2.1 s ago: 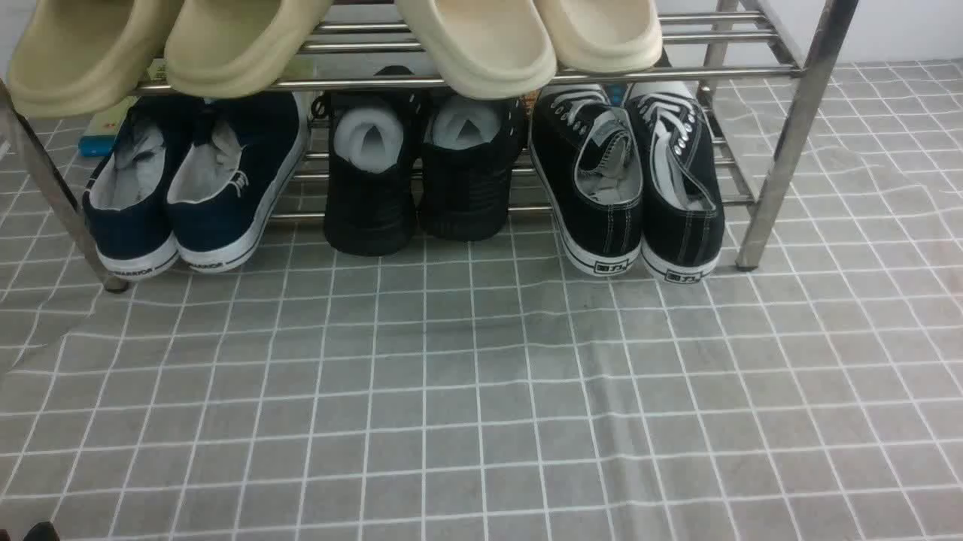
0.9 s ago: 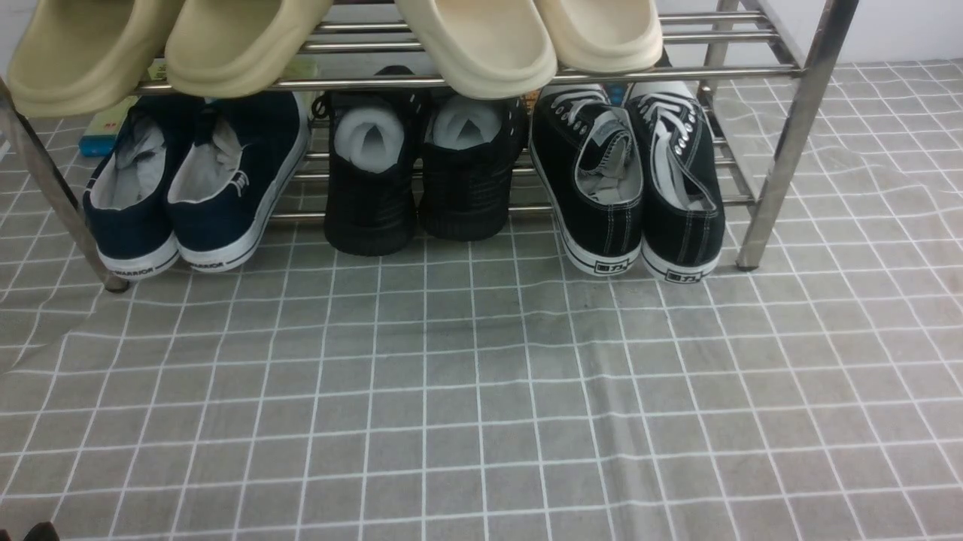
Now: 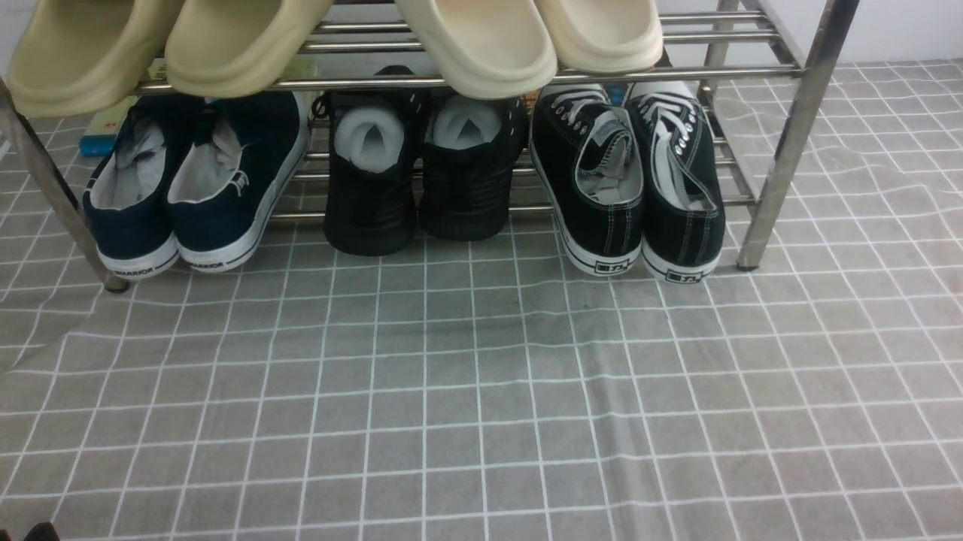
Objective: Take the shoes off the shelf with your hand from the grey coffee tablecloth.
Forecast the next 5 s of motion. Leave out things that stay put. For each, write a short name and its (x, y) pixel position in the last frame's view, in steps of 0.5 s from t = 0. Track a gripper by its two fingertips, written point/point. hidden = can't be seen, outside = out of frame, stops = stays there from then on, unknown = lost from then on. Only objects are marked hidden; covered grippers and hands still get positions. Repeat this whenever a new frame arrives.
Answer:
black canvas sneaker with white laces: (587, 176) (587, 176) (587, 176) (587, 176) (587, 177) (606, 176) (644, 190) (646, 224) (611, 376) (592, 347) (575, 379)
robot's right gripper: outside outside (772, 362)/(784, 360) (617, 197)/(654, 184) (570, 213)/(602, 200) (608, 200)/(610, 200) (647, 198)/(649, 197) (623, 210)/(626, 208) (624, 408)/(628, 406) (566, 362)/(571, 360) (563, 327)/(621, 303)

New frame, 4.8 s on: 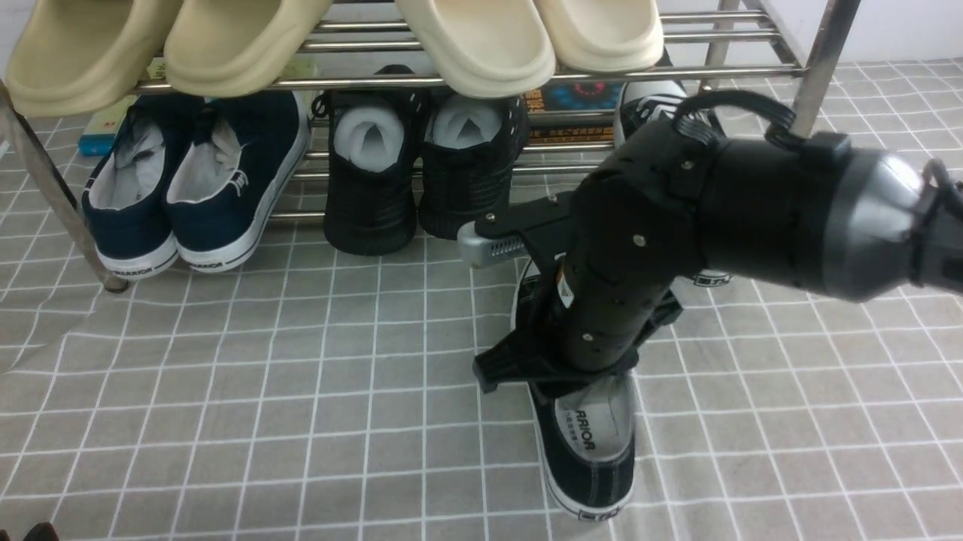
black canvas sneaker with white laces: (686, 183) (686, 183) (686, 183) (737, 195) (706, 298) (684, 351) (677, 359) stops
robot's right gripper: (538, 389)/(568, 377) (642, 205)/(704, 181) (649, 223)/(693, 208) (715, 234)/(719, 232) (686, 374)/(690, 373) (665, 383)/(675, 381) (662, 329)/(704, 320) (884, 287)/(884, 287) (936, 438)/(936, 437) (907, 411)/(909, 409) (903, 456)/(906, 453)

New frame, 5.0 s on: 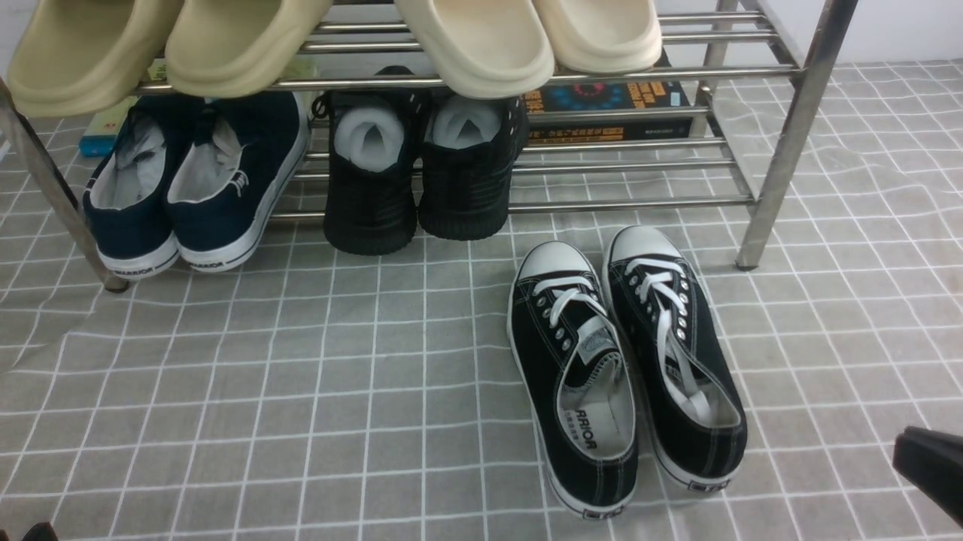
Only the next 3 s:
robot's right gripper: (903, 456)/(906, 453) outside outside stops

